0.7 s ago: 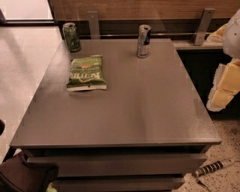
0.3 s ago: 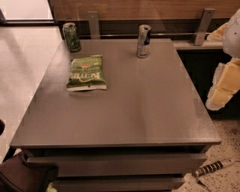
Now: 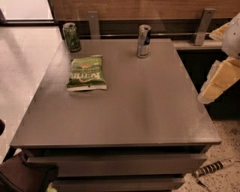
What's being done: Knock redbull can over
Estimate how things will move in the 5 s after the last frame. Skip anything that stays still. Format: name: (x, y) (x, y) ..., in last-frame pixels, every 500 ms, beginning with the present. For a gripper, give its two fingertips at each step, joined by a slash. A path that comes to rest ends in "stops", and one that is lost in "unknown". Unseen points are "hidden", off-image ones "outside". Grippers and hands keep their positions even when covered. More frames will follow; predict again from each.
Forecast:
robot gripper: (202, 100)/(210, 36) (190, 85)/(214, 33) (175, 66)/(209, 24) (161, 49)/(201, 16) (151, 44)/(192, 15) (145, 45)/(182, 22) (138, 45)/(171, 25) (131, 46)/(161, 28) (129, 43)/(152, 30) (130, 40)/(145, 32) (130, 38)/(143, 31)

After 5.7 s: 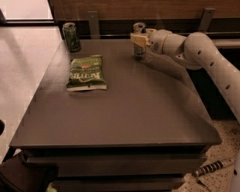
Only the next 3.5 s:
red bull can: (140, 39) (141, 37) (143, 36) (139, 43) (136, 51) (132, 56) (130, 57) (130, 58)
robot gripper: (131, 36)/(141, 30) (132, 35)/(139, 29) (132, 35)/(138, 28) (128, 44)/(134, 37) (124, 53)/(130, 46) (120, 61)/(126, 52) (119, 62)/(124, 54) (118, 63)/(123, 55)

